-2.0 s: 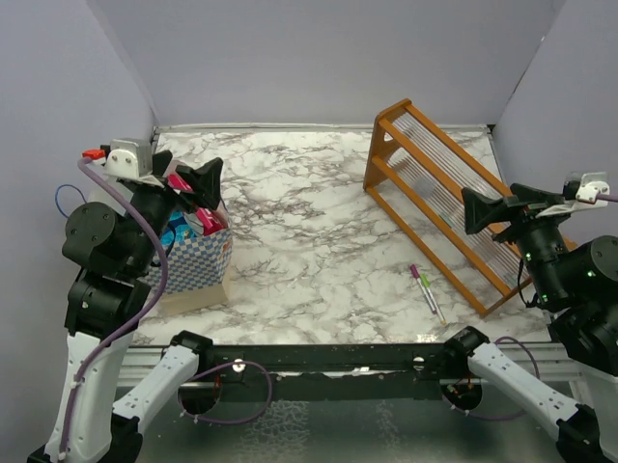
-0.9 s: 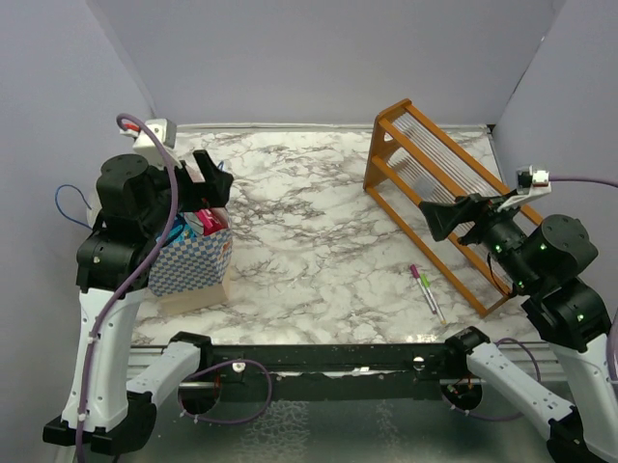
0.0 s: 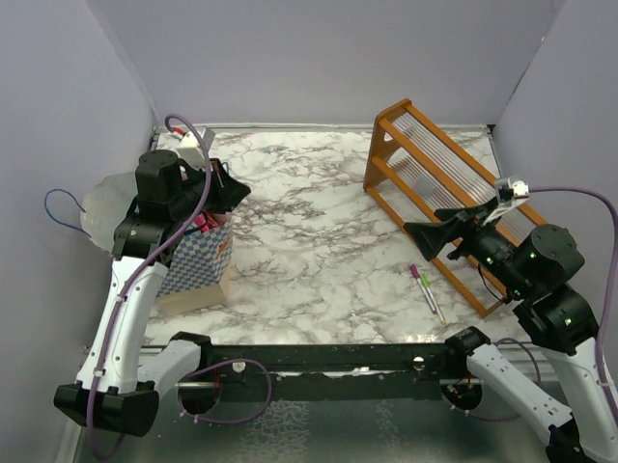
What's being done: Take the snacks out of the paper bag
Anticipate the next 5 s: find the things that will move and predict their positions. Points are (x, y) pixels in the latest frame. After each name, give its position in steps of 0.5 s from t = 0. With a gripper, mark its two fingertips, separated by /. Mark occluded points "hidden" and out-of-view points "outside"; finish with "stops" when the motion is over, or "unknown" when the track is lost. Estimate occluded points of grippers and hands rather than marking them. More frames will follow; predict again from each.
blue checkered paper bag: (168, 241) (197, 241) (219, 245) (228, 247) (228, 247) (228, 247) (228, 247) (228, 247) (231, 246) (238, 244) (234, 238)
large pink snack bag: (198, 209) (229, 217) (251, 221) (260, 224) (260, 224) (260, 224) (260, 224) (260, 224) (262, 224) (267, 225) (262, 251)
blue snack bag: hidden (205, 236) (221, 241) (222, 242) (222, 242) (222, 242) (222, 242) (222, 242) (223, 240) (226, 235) (229, 224)
robot's left gripper: (250, 187)/(250, 187) (291, 208)/(292, 209) (328, 214)/(329, 215) (220, 180)/(258, 184) (98, 233)/(137, 204) (146, 221)/(186, 198) (145, 231)/(164, 217) (133, 208)/(139, 204) (144, 194)/(145, 194) (160, 169)/(161, 168) (158, 139)/(159, 139)
robot's right gripper: (405, 221)/(434, 209) (396, 224)/(423, 212) (395, 223)/(421, 210) (393, 223)/(418, 210) (395, 223)/(421, 210) (396, 224)/(421, 211) (393, 225)/(417, 212) (392, 226)/(415, 213) (383, 228)/(404, 213) (363, 243)/(374, 226) (342, 236)/(350, 223)

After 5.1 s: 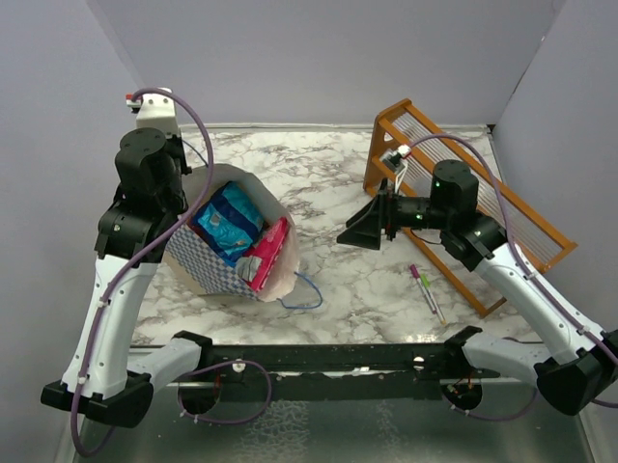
large pink snack bag: (262, 256) (259, 261) (259, 265) (259, 270) (259, 270) (259, 269) (259, 267) (258, 264) (258, 265) (258, 265) (257, 260)
robot's left gripper: (163, 139)/(164, 139) (210, 160)/(211, 160) (219, 161)/(220, 162) (226, 167)/(227, 167) (229, 169)/(229, 169) (227, 171)/(228, 171) stops
robot's right gripper: (338, 237)/(346, 224) (302, 253)/(315, 233) (256, 280)/(282, 267) (262, 269)/(292, 269) (257, 254)/(285, 260) (265, 255)/(286, 261) (269, 256)/(282, 259) (269, 244)/(281, 247) (268, 253)/(289, 257) (267, 256)/(274, 257) (268, 249)/(272, 250)

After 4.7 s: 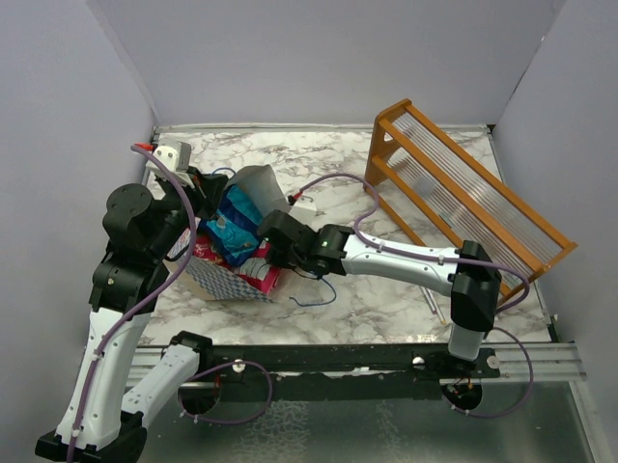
blue checkered paper bag: (237, 240) (238, 238) (239, 238) (241, 241) (240, 242) (238, 248) (208, 267) (211, 274) (216, 273) stops
large pink snack bag: (258, 263) (256, 257) (256, 254) (253, 229) (274, 168) (310, 128) (305, 139) (300, 134) (310, 158) (315, 171) (316, 171)
blue snack bag: (235, 226) (235, 226) (235, 226) (235, 233) (236, 237) (234, 241) (208, 264) (213, 267) stops
small red snack packet: (208, 250) (208, 252) (208, 253) (216, 261) (220, 263) hidden hidden hidden hidden hidden hidden
robot's left gripper: (226, 175)/(227, 175) (226, 176)/(227, 176) (225, 178)/(226, 178) (212, 182)/(213, 182) (179, 183)/(180, 182) (130, 182)/(131, 181) (120, 162)/(121, 162) (154, 180)/(155, 181) (192, 197)/(193, 197) (194, 202)/(195, 203) (195, 203)/(197, 203)
robot's right gripper: (268, 255)/(272, 256) (269, 243)/(270, 244) (265, 241)/(266, 242) (250, 212)/(251, 212) (258, 124)/(259, 124) (319, 83)/(321, 83) (310, 104)/(311, 104) (296, 119)/(297, 119) (323, 173)/(325, 174) (320, 198)/(342, 197) (258, 264)/(278, 240)

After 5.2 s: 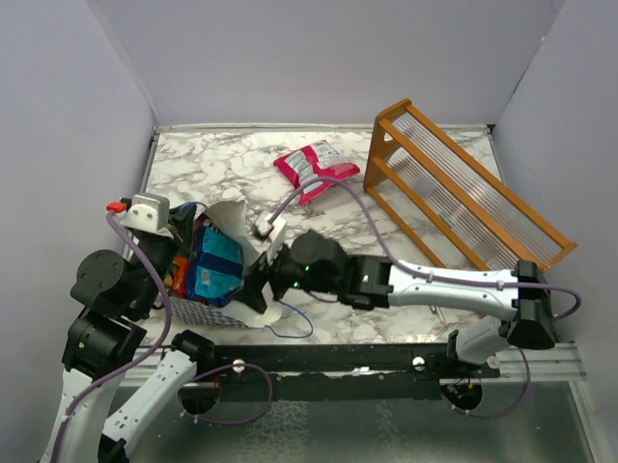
blue snack bag: (215, 266) (217, 268) (218, 269) (218, 270) (220, 271) (226, 276) (227, 271) (241, 237) (318, 206) (354, 240) (359, 236)
small red snack packet: hidden hidden hidden (197, 291) (198, 291) (204, 292) (206, 290) stops
robot's right gripper: (232, 293)/(252, 266) (204, 268)/(231, 258) (200, 264)/(227, 258) (199, 258)/(219, 255) (217, 260)/(219, 259) (223, 267)/(224, 266) (222, 257)/(223, 257) (237, 222)/(238, 221) (341, 184)/(343, 184) (368, 219)/(369, 219) (338, 201)/(345, 203)

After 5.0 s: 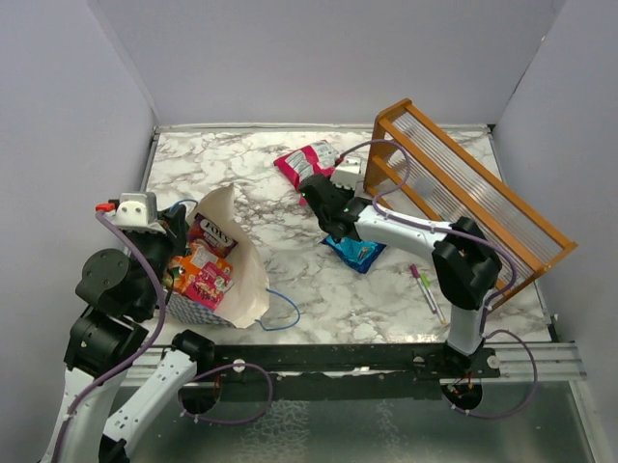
blue checkered paper bag: (215, 264) (215, 264) (215, 264) (217, 264) (218, 242) (231, 264) (235, 280) (230, 280) (232, 283) stops
small red snack packet: (209, 287) (209, 287) (208, 286) (213, 286) (219, 253) (227, 274) (230, 293) (229, 293) stops
robot's left gripper: (184, 204)/(185, 204) (185, 203)/(186, 203) (192, 200)/(193, 200) (175, 177)/(176, 177) (171, 146)/(173, 146) (202, 179)/(204, 179) (223, 205)/(224, 206) (219, 205)/(220, 206) stops
robot's right gripper: (333, 197)/(342, 199) (296, 213)/(319, 202) (261, 301)/(278, 280) (256, 278)/(261, 275) (241, 253)/(242, 253) (271, 262)/(284, 258) (298, 281)/(320, 255) (253, 306)/(262, 269) (233, 293)/(240, 281) (226, 308)/(241, 284) (219, 305)/(241, 277)

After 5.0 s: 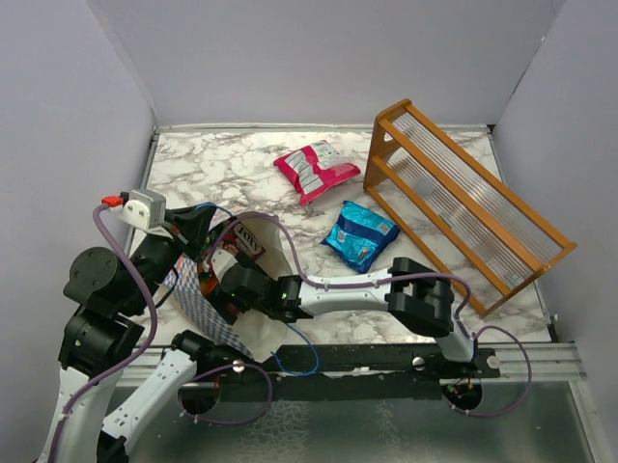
small red snack packet: (228, 298) (228, 298) (232, 291) (248, 272) (295, 245) (350, 216) (346, 230) stops
robot's left gripper: (215, 203)/(216, 203) (215, 203)/(216, 203) (212, 202)/(213, 202) (203, 200)/(204, 200) (201, 201)/(202, 201) (201, 200)/(202, 200) (201, 201)/(202, 201) (201, 202)/(202, 202) (205, 203)/(206, 204) (211, 204)/(212, 205) (211, 202)/(212, 203)
robot's right gripper: (219, 306)/(241, 277) (225, 294)/(236, 281) (232, 286)/(235, 282) (244, 270)/(248, 266) (303, 237)/(307, 233) (359, 213)/(363, 212) (351, 226)/(356, 225) (346, 220)/(373, 211) (335, 265)/(351, 246) (262, 297)/(266, 260) (228, 287)/(241, 262)

